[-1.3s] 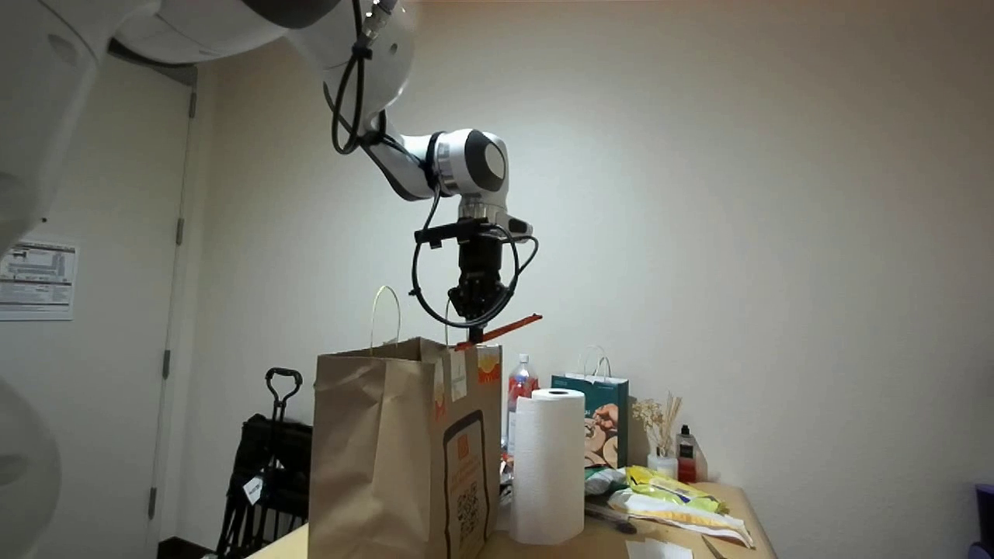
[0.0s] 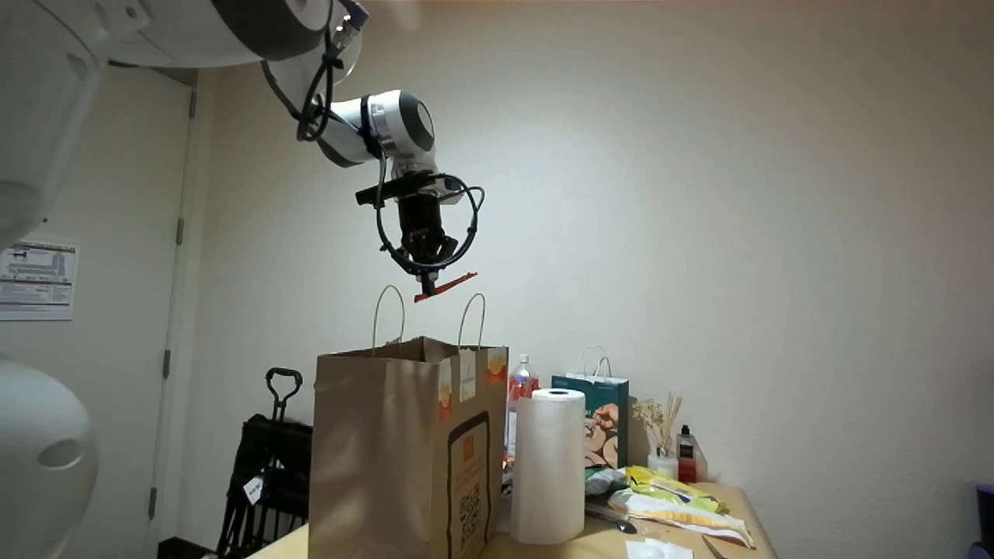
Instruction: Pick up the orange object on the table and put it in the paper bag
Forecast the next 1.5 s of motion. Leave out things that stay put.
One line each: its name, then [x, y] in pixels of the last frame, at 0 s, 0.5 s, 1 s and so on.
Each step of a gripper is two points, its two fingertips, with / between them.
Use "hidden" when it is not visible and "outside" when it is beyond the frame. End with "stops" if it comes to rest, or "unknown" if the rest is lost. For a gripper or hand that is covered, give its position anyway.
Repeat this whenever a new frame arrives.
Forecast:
thin orange plastic strip: [446, 286] [438, 306] [428, 325] [401, 336]
gripper: [431, 295]/[431, 295] [424, 326]/[423, 326] [409, 329]/[409, 329] [382, 337]/[381, 337]

